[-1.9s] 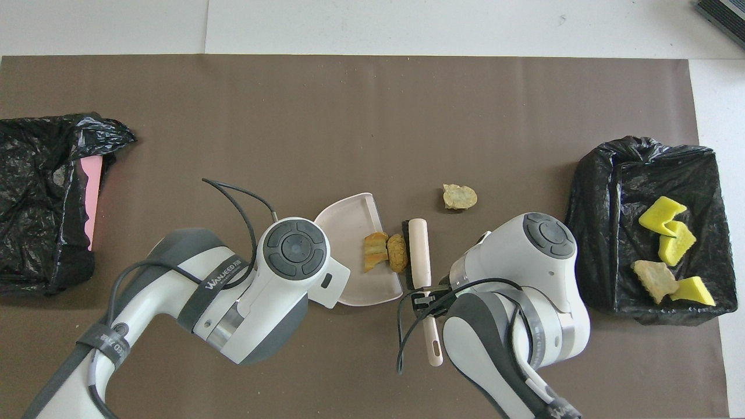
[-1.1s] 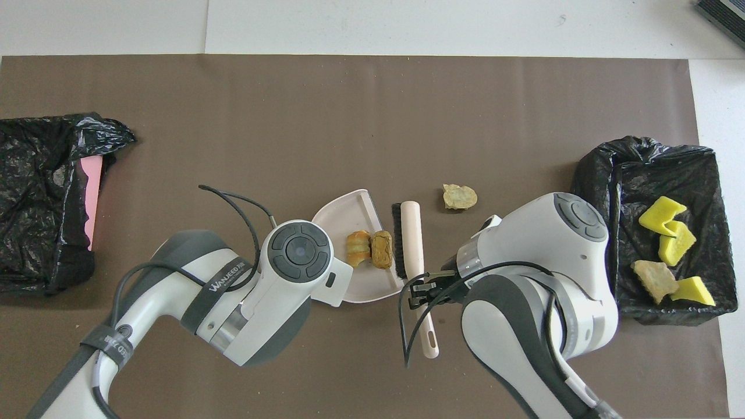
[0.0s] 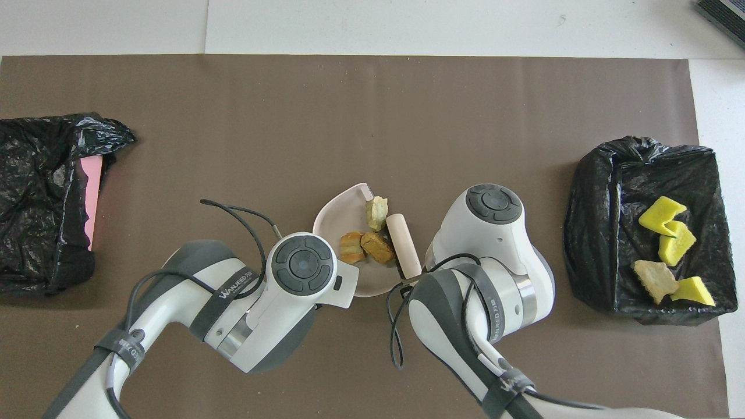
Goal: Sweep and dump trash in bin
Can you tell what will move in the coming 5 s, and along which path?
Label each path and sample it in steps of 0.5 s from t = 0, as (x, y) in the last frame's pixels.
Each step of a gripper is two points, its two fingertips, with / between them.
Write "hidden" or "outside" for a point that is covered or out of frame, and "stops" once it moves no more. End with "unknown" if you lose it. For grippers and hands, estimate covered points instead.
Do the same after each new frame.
beige dustpan: (345, 251) (345, 251) (338, 248) (271, 217) (157, 201) (42, 186) hidden hidden hidden hidden (72, 142)
beige hand brush: (419, 280) (395, 284) (436, 293) (430, 342) (420, 355) (410, 367) (403, 367) (399, 361) stops
striped croissant piece: (350, 247) (337, 246) (330, 244) (265, 217) (154, 204) (42, 191) hidden hidden (24, 165) (24, 165) hidden
golden brown nugget: (377, 247) (366, 243) (361, 249) (295, 226) (186, 211) (75, 195) hidden hidden (40, 214) stops
pale yellow food scrap: (377, 212) (361, 208) (359, 216) (303, 192) (194, 172) (85, 153) hidden hidden (12, 206) stops
robot's left gripper: (300, 283)/(293, 270) (299, 281)/(292, 268) (282, 270)/(278, 256) (195, 220)/(194, 205) (29, 198)/(28, 180) outside outside outside outside outside outside
robot's right gripper: (437, 298)/(426, 302) (405, 309)/(393, 310) (448, 323)/(435, 322) (437, 374)/(423, 374) (426, 389)/(413, 389) (408, 391)/(396, 392) (410, 389)/(388, 389) (420, 324)/(375, 321) (482, 249)/(434, 244) (557, 219)/(499, 215) (639, 205)/(571, 201)

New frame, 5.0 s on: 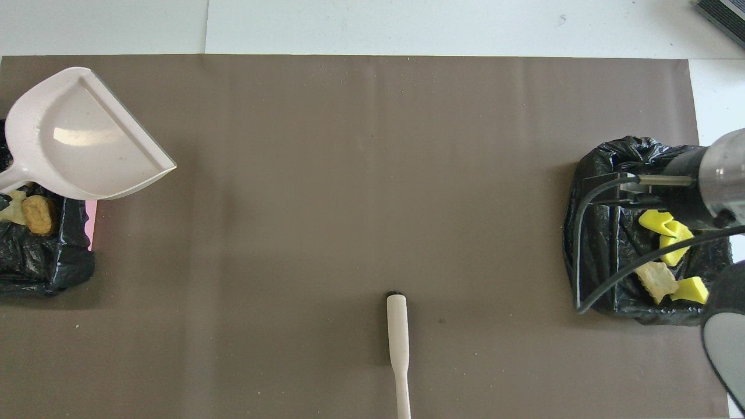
beige dustpan: (72, 142) (146, 159) (272, 161) (347, 167) (369, 173) stops
robot's left gripper: outside (174, 216)/(159, 209) (301, 216)/(286, 212) (350, 212)/(335, 212) (383, 213)/(369, 214) (384, 213)/(370, 214) (384, 214)/(369, 215) (389, 212)/(364, 214) (361, 186)/(311, 189) (218, 171)/(159, 171) (135, 221)/(67, 217)
robot's right gripper: (648, 204)/(579, 199) outside/(706, 205) outside/(683, 201) outside/(681, 212) outside/(680, 207) outside/(681, 208) outside/(694, 210) outside/(694, 211) outside/(691, 210) outside/(688, 202) outside/(688, 202)

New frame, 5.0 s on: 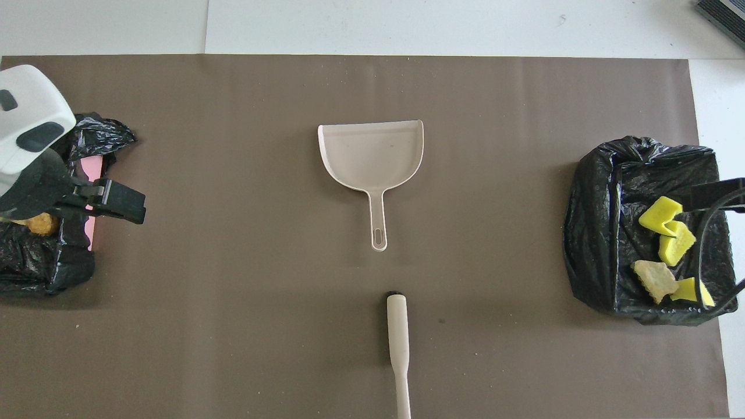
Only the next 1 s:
robot's left gripper: (138, 216)/(70, 212) (111, 250)/(42, 244) (65, 239)/outside

